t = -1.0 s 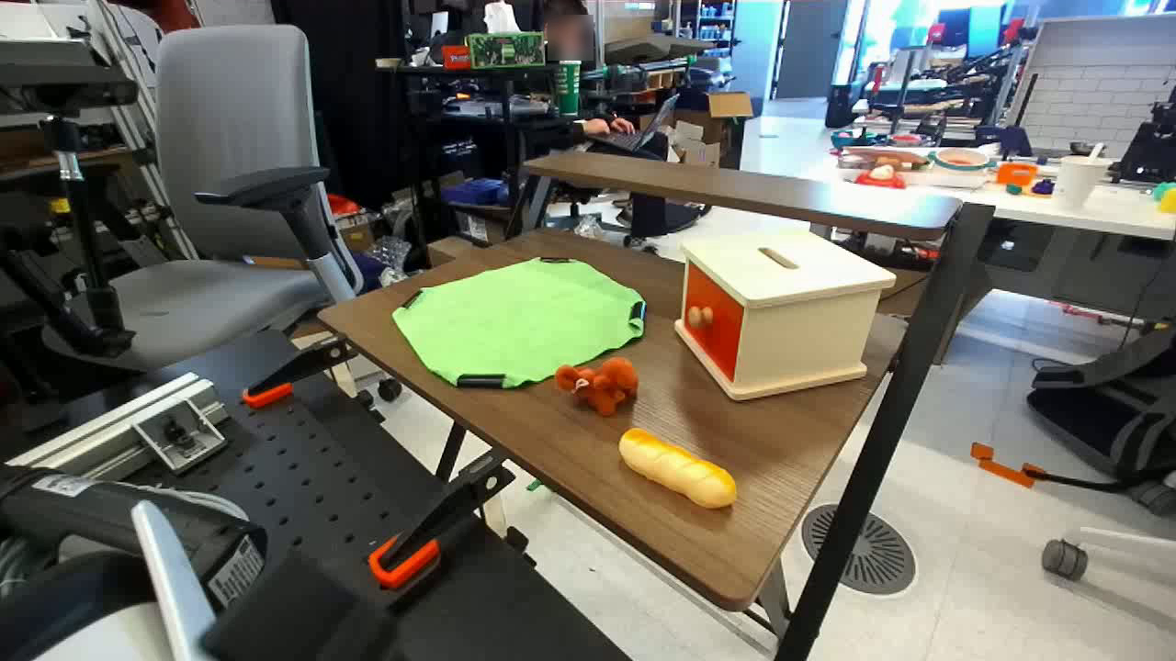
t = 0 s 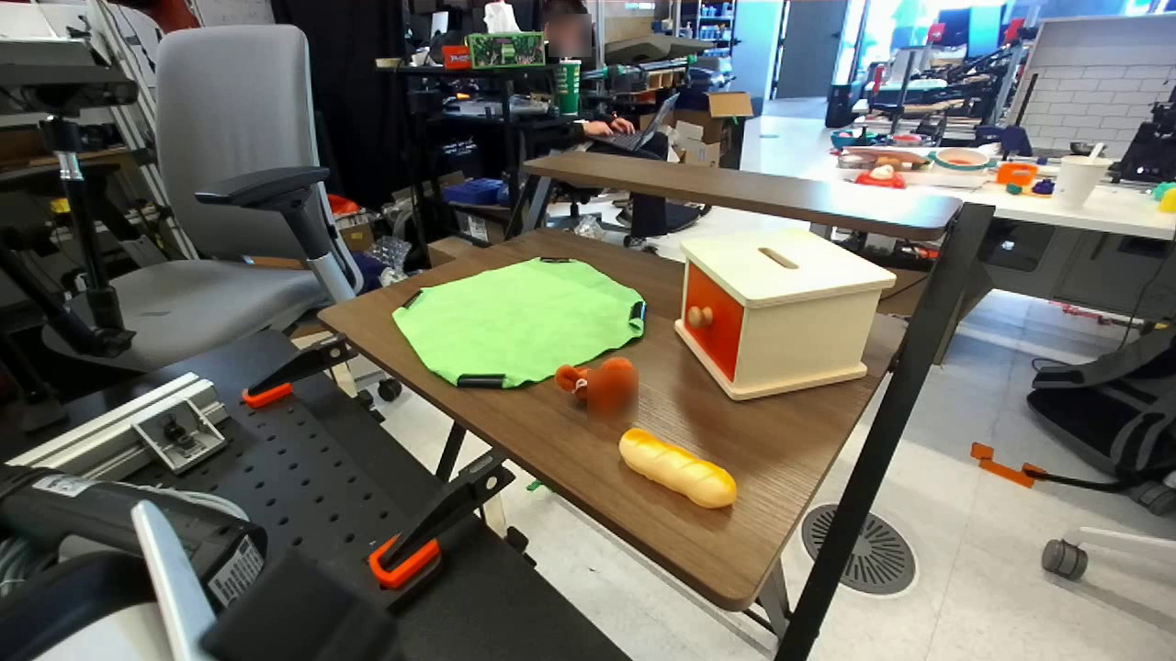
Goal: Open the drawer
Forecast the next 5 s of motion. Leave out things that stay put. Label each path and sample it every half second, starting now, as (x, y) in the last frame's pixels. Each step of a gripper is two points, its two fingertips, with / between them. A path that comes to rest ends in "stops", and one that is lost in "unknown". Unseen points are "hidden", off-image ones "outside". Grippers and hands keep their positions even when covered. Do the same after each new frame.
gripper: outside (648, 2)/outside (664, 131)/(587, 78) (648, 239)/(587, 181) (669, 280)/(615, 220) (681, 328)/(632, 272) (675, 351)/(633, 298) (692, 350)/(651, 299) (709, 356)/(669, 307) (708, 354)/(672, 309) (701, 341)/(683, 320)

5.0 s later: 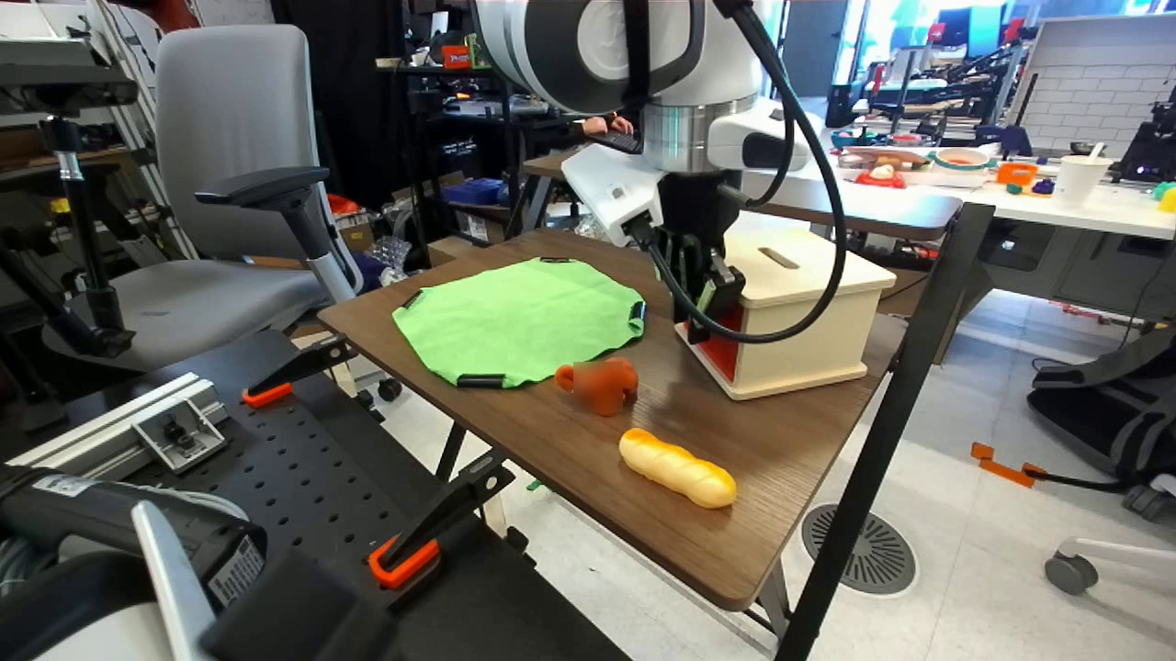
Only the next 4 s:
wooden drawer with red front: (761, 314) (758, 315) (755, 316) (738, 319) (719, 324) (710, 327) stops
orange plush animal: (599, 384) (599, 384) (599, 384) (599, 384) (595, 386) (583, 391) stops
gripper: (701, 341)/(683, 320) (697, 338)/(686, 324) (690, 341)/(678, 328) (670, 345)/(659, 332) (640, 353)/(629, 340) (622, 361)/(608, 343) (613, 366)/(579, 324) (639, 336)/(599, 292) (627, 258)/(578, 222)

